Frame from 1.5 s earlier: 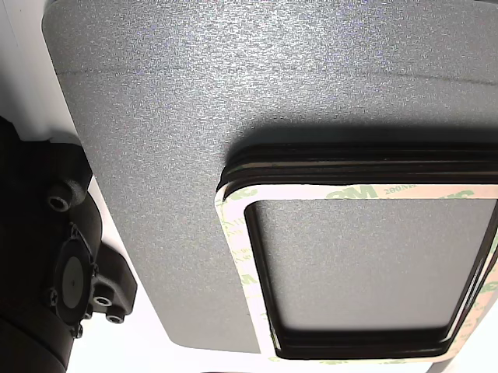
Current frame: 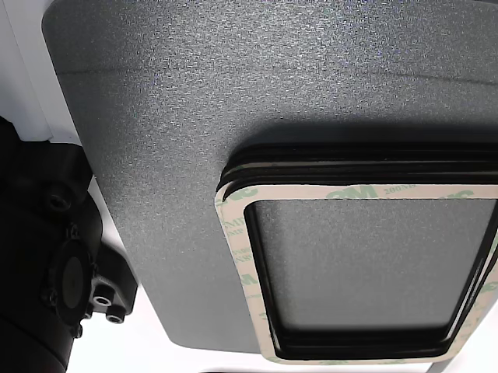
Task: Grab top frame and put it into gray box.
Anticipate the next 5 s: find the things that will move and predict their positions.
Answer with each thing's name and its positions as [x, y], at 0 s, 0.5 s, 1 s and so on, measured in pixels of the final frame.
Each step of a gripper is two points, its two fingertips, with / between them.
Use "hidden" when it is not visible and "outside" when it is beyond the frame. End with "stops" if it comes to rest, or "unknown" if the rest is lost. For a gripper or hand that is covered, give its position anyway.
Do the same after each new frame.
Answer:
black robot gripper: outside outside outside outside outside outside [490, 285]/[496, 290] [486, 278]/[496, 283] [481, 271]/[496, 276] [483, 261]/[496, 265] [487, 253]/[496, 257]

